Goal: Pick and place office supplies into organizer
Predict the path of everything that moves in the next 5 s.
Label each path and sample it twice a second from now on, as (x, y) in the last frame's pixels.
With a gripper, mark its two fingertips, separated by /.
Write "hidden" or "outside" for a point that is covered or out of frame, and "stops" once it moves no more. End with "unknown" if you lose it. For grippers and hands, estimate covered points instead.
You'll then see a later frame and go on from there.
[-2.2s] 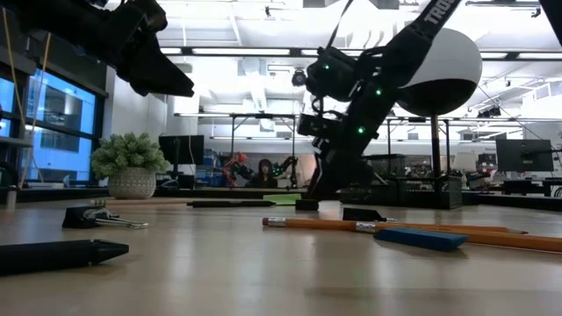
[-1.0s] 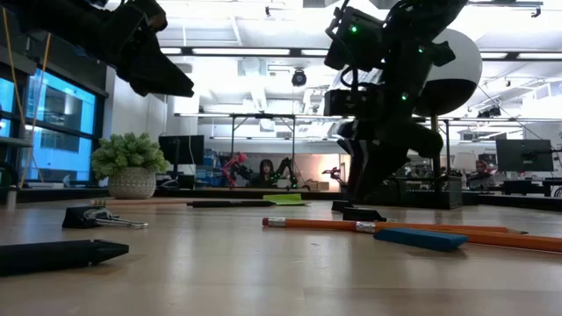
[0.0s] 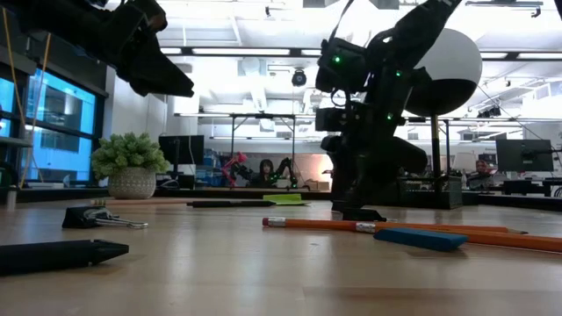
small black binder clip: (342, 206) (340, 206) (340, 206) (340, 205) (338, 205) (335, 205) (335, 205) (335, 205) (335, 203) (336, 199) (336, 188)
robot's right gripper: (350, 215)/(333, 205) (348, 214)/(338, 209) (348, 199)/(342, 195) (331, 153)/(327, 150) (343, 213)/(328, 203) (336, 207)/(323, 196) (327, 199)/(316, 191) (329, 200)/(319, 195) (339, 217)/(329, 212) (348, 218)/(339, 215) (334, 194)/(329, 192)

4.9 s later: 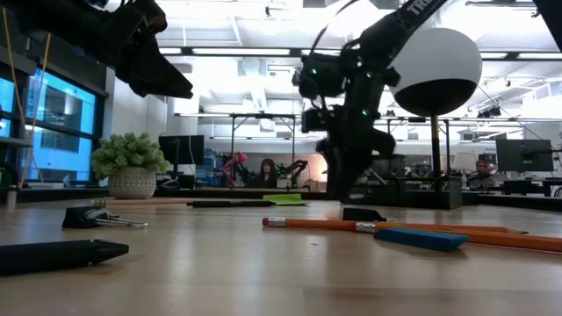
small black binder clip: (337, 195) (338, 172) (349, 170) (356, 174) (357, 178) hidden hidden hidden hidden hidden hidden
robot's left gripper: (192, 96)/(192, 90) (192, 96)/(191, 90) (192, 96)/(191, 90) (192, 96)/(191, 90) (192, 96)/(191, 90) (193, 94)/(192, 88) (198, 83)/(199, 75) (204, 69)/(205, 61) (205, 66)/(202, 53) (195, 73)/(189, 56) (185, 57)/(175, 36)
robot's right gripper: (335, 200)/(330, 198) (327, 171)/(325, 167) (348, 174)/(349, 169) (359, 179)/(359, 173) (357, 179)/(358, 172) (351, 182)/(352, 178) (356, 182)/(355, 177) (340, 175)/(342, 168) (328, 167)/(339, 171) (368, 163)/(342, 157) (377, 205)/(338, 193)

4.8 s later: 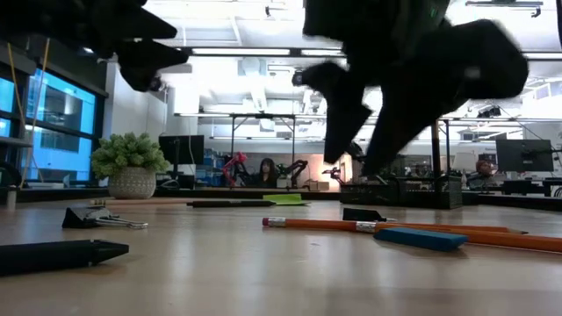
black binder clip: (364, 215) (365, 213) (378, 213) (378, 213) (372, 213) (372, 214) (370, 209) (359, 182) (353, 161) (355, 155) (358, 158)
robot's left gripper: (188, 58)/(178, 37) (176, 54)/(164, 31) (174, 55)/(162, 32) (174, 55)/(162, 32) (174, 55)/(162, 33) (174, 55)/(162, 32) (174, 55)/(162, 32) (175, 56)/(164, 34) stops
robot's right gripper: (364, 180)/(330, 170) (380, 214)/(339, 205) (375, 220)/(338, 208) (374, 220)/(357, 212) (365, 218)/(359, 209) (374, 241)/(368, 227) (380, 241)/(378, 228) (380, 233)/(376, 225) (338, 154)/(339, 150) (356, 159)/(359, 154) (359, 160)/(363, 155)

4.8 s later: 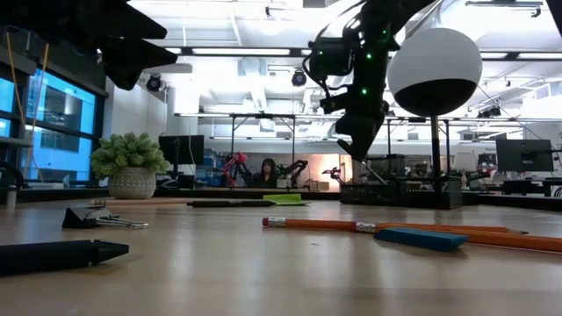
robot's left gripper: (176, 57)/(167, 36) (176, 57)/(167, 37) (176, 58)/(167, 37) (177, 59)/(169, 39) (182, 46)/(172, 27) (185, 31)/(175, 12) (185, 29)/(174, 9) (185, 29)/(174, 8) (184, 29)/(174, 8) (184, 33)/(173, 13) (184, 33)/(173, 13)
robot's right gripper: (360, 160)/(364, 155) (359, 160)/(364, 152) (350, 161)/(354, 155) (354, 153)/(354, 149) (378, 133)/(375, 132) (391, 117)/(386, 120) (306, 175)/(310, 170) (294, 176)/(297, 170) (282, 220)/(284, 211) (290, 211)/(295, 207) (311, 229)/(313, 223)

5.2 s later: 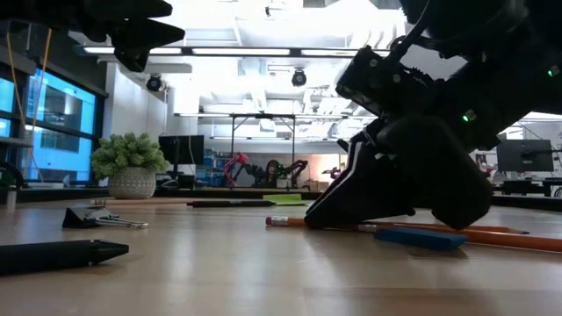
orange pencil: (397, 226) (390, 222) (394, 222) (394, 222) (389, 171) (382, 65) (380, 8) (382, 8) (384, 7) stops
robot's left gripper: (184, 33)/(173, 12) (184, 33)/(173, 12) (184, 33)/(173, 12) (184, 33)/(173, 12) (184, 33)/(173, 12) (203, 8)/outside outside outside outside outside outside
robot's right gripper: (311, 230)/(312, 224) (324, 240)/(324, 239) (340, 250)/(340, 246) (338, 253)/(338, 251) (307, 145)/(307, 145) outside outside stops

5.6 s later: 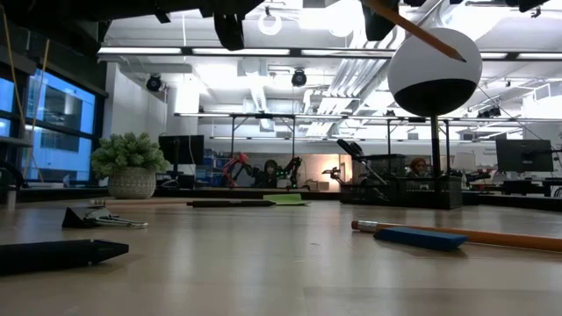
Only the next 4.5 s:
orange pencil: (387, 13) (390, 16) (397, 25) (399, 47) (411, 45) (402, 59) (381, 40) (380, 69) (379, 90) (365, 112)
robot's left gripper: outside outside outside outside (337, 37)/(337, 37) (338, 36)/(338, 36) (284, 36)/(284, 36) (272, 26)/(272, 26) (274, 26)/(274, 26) (286, 46)/(286, 46)
robot's right gripper: outside outside/(326, 1) (335, 11)/(334, 12) (335, 25)/(333, 28) (353, 47)/(351, 50) (347, 58)/(346, 59) (336, 35)/(336, 35) (360, 49)/(360, 50) (355, 67)/(355, 67) (343, 100)/(343, 99)

